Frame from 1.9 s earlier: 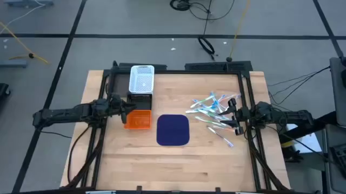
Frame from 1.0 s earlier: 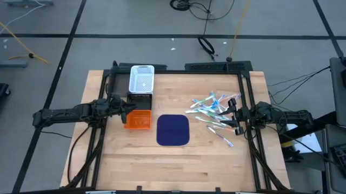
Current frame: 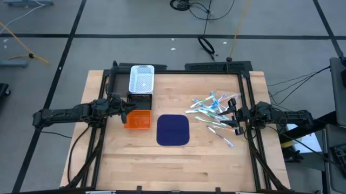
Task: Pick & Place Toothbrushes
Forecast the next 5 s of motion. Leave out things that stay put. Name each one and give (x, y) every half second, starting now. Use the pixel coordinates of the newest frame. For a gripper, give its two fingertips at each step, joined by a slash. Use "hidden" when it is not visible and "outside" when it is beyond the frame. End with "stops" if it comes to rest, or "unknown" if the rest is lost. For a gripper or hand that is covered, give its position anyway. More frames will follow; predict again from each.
blue toothbrush: (210, 106) (210, 106) (210, 106) (210, 106) (210, 106) (208, 106) (200, 106) (194, 104) (189, 109) (187, 112) (187, 114)
robot's left gripper: (136, 105)/(137, 107) (136, 105)/(137, 107) (137, 102)/(138, 104) (136, 97)/(136, 99) (136, 97)/(136, 99) (135, 97)/(136, 99) (135, 97)/(136, 99) (136, 97)/(137, 100) (145, 102)/(146, 104) (168, 105)/(168, 107) (183, 111)/(184, 115)
robot's right gripper: (219, 123)/(217, 117) (220, 122)/(218, 117) (216, 112)/(216, 107) (214, 111)/(216, 107) (215, 107)/(217, 103) (213, 108)/(215, 105) (213, 105)/(213, 105) (205, 96)/(205, 96) (199, 98)/(199, 98) (198, 100)/(198, 100) (198, 101)/(198, 101)

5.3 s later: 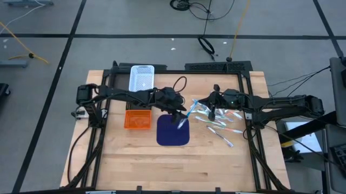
blue toothbrush: (188, 114) (187, 112) (187, 112) (183, 107) (171, 95) (141, 80) (128, 78) (120, 79) stops
robot's left gripper: (186, 110)/(187, 117) (188, 112)/(190, 117) (190, 114)/(190, 114) (187, 112)/(187, 112) (171, 96)/(171, 96) (146, 84)/(146, 84) (125, 77)/(125, 77) (117, 77)/(117, 77) (116, 76)/(118, 76) (116, 75)/(118, 75) (140, 79)/(142, 79)
robot's right gripper: (198, 101)/(198, 101) (199, 99)/(199, 99) (199, 100)/(199, 100) (199, 99)/(200, 97) (200, 101)/(202, 96) (200, 106)/(201, 100) (200, 107)/(201, 102) (199, 107)/(201, 102) (199, 107)/(201, 102) (200, 107)/(201, 102) (206, 103)/(208, 98)

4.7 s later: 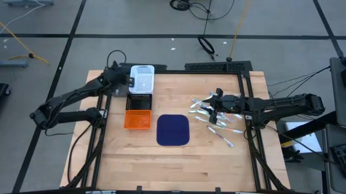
blue toothbrush: (216, 102) (216, 102) (216, 102) (216, 102) (215, 103) (210, 99) (202, 94) (194, 92) (191, 94) stops
green and white toothbrush: (202, 101) (202, 101) (202, 101) (202, 101) (202, 101) (197, 99) (189, 99) (179, 97) (175, 95) stops
robot's left gripper: (125, 77)/(127, 77) (145, 81)/(146, 82) (152, 91)/(153, 92) (160, 98)/(161, 100) (164, 100)/(165, 102) (165, 101)/(166, 102) (167, 101)/(168, 102) (169, 98)/(170, 100) (172, 97)/(172, 99) (185, 98)/(185, 101) (184, 94)/(185, 100)
robot's right gripper: (201, 107)/(203, 101) (210, 103)/(213, 99) (216, 107)/(220, 104) (219, 111)/(223, 108) (220, 111)/(221, 110) (216, 107)/(217, 106) (210, 102)/(211, 101) (202, 101)/(202, 100) (199, 104)/(199, 103) (199, 105)/(199, 104) (196, 105)/(197, 104)

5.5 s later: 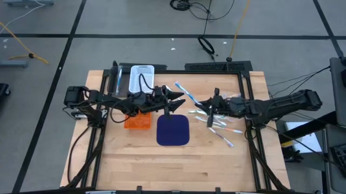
blue toothbrush: (188, 94) (185, 96) (183, 99) (179, 99) (144, 80) hidden hidden (123, 79) stops
robot's left gripper: (184, 94)/(185, 100) (184, 93)/(185, 97) (185, 98)/(185, 99) (182, 97)/(182, 97) (154, 81)/(154, 81) (135, 75)/(136, 75) (125, 73)/(125, 73) (117, 75)/(118, 75) (117, 78)/(119, 78) (117, 75)/(124, 77) (131, 76)/(138, 80)
robot's right gripper: (195, 104)/(195, 104) (191, 107)/(191, 106) (191, 107)/(192, 105) (192, 111)/(194, 106) (194, 112)/(195, 107) (196, 114)/(197, 109) (196, 114)/(197, 110) (196, 114)/(197, 110) (196, 114)/(197, 110) (196, 114)/(197, 110) (190, 107)/(192, 103)

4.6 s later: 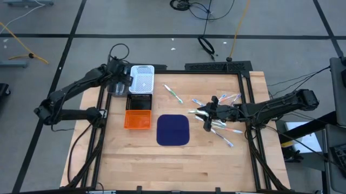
green and white toothbrush: (174, 94) (174, 94) (174, 94) (174, 94) (174, 94) (172, 93) (170, 87) (169, 83) (168, 84) (168, 86) hidden
robot's left gripper: (119, 76)/(127, 78) (132, 77)/(139, 80) (138, 78)/(145, 82) (141, 79)/(147, 84) (141, 80)/(147, 84) (141, 80)/(147, 84) (144, 80)/(150, 85) (159, 79)/(162, 86) (169, 81)/(172, 88) (172, 86)/(172, 86) (167, 83)/(167, 83)
robot's right gripper: (195, 114)/(197, 109) (189, 106)/(191, 102) (182, 105)/(184, 102) (181, 104)/(183, 101) (181, 103)/(182, 100) (182, 101)/(182, 101) (182, 95)/(182, 95) (183, 92)/(183, 92) (182, 95)/(182, 95) (182, 95)/(182, 95) (183, 97)/(185, 95)

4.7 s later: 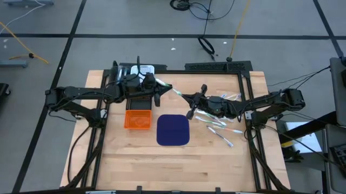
green and white toothbrush: (169, 86) hidden hidden hidden (135, 80) stops
robot's left gripper: (172, 86)/(172, 86) (156, 80)/(156, 80) (141, 80)/(141, 80) (139, 81)/(140, 81) (137, 82)/(137, 82) (136, 82)/(139, 84) (136, 80)/(142, 83) (152, 82)/(156, 87) (161, 89)/(164, 95) (164, 93)/(167, 99) (164, 94)/(167, 100)
robot's right gripper: (182, 96)/(182, 95) (184, 100)/(186, 96) (184, 100)/(186, 96) (184, 100)/(186, 97) (184, 100)/(186, 97) (185, 101)/(187, 97) (189, 104)/(191, 101) (199, 112)/(201, 109) (205, 117)/(206, 114) (209, 117)/(209, 116) (206, 114)/(206, 114)

